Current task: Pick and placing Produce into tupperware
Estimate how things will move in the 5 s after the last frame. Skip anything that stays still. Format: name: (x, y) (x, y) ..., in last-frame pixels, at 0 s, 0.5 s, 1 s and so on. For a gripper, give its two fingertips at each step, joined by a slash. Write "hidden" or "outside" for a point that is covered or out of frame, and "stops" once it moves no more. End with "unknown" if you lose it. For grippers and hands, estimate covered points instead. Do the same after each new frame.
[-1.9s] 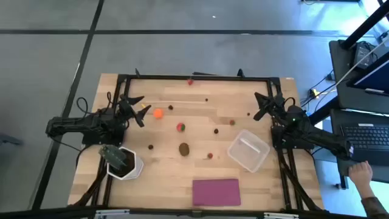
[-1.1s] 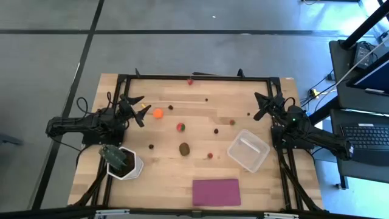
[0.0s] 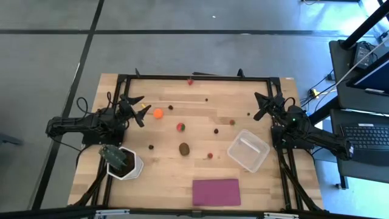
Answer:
robot's right gripper: (255, 93)/(255, 93) (255, 93)/(255, 93) (256, 92)/(256, 92) (260, 89)/(260, 89) (254, 96)/(257, 93) (250, 103)/(255, 100) (247, 110)/(251, 108) (246, 111)/(250, 110) (245, 114)/(249, 113) stops

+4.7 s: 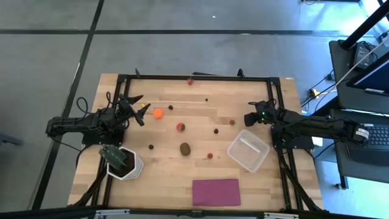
robot's right gripper: (246, 116)/(250, 114) (245, 116)/(249, 115) (245, 117)/(249, 116) (245, 119)/(249, 117) (246, 120)/(250, 117) (246, 119)/(250, 117) (248, 118)/(250, 117) (248, 117)/(250, 117) (247, 115)/(249, 115) (240, 111)/(241, 110) (246, 127)/(247, 125)

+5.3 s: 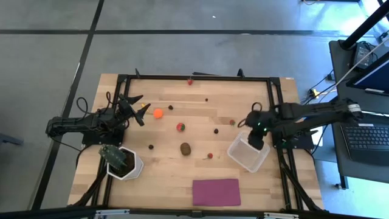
robot's right gripper: (249, 139)/(249, 138) (243, 148)/(244, 146) (240, 149)/(242, 146) (230, 141)/(233, 134) (230, 113)/(233, 105) (231, 119)/(235, 112) (229, 122)/(234, 115) (226, 123)/(232, 115) (230, 128)/(236, 121) (229, 127)/(234, 121) (229, 126)/(233, 122)

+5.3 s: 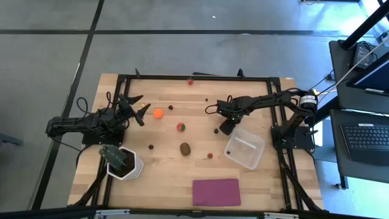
robot's right gripper: (230, 125)/(232, 122) (227, 122)/(229, 119) (234, 125)/(236, 122) (237, 148)/(240, 146) (241, 149)/(244, 146) (242, 149)/(247, 142) (220, 127)/(223, 118) (212, 130)/(216, 123) (212, 133)/(216, 126) stops

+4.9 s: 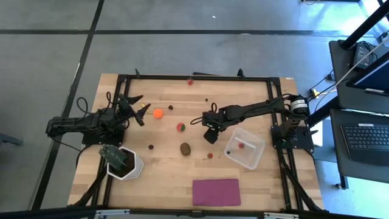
robot's right gripper: (211, 133)/(217, 126) (211, 133)/(217, 126) (212, 135)/(217, 128) (213, 137)/(218, 130) (215, 135)/(217, 132) (225, 132)/(228, 129) (237, 147)/(240, 144) (237, 150)/(240, 147) (236, 153)/(242, 146) (223, 143)/(223, 132) (212, 152)/(207, 141)

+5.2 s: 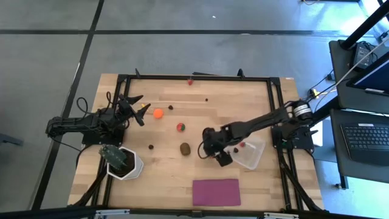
robot's right gripper: (213, 158)/(208, 148) (214, 163)/(208, 153) (212, 161)/(208, 155) (213, 156)/(211, 152) (222, 138)/(222, 134) (239, 146)/(241, 142) (241, 148)/(242, 144) (241, 146)/(243, 136) (205, 114)/(207, 105) (200, 98)/(203, 90) (199, 104)/(202, 98)

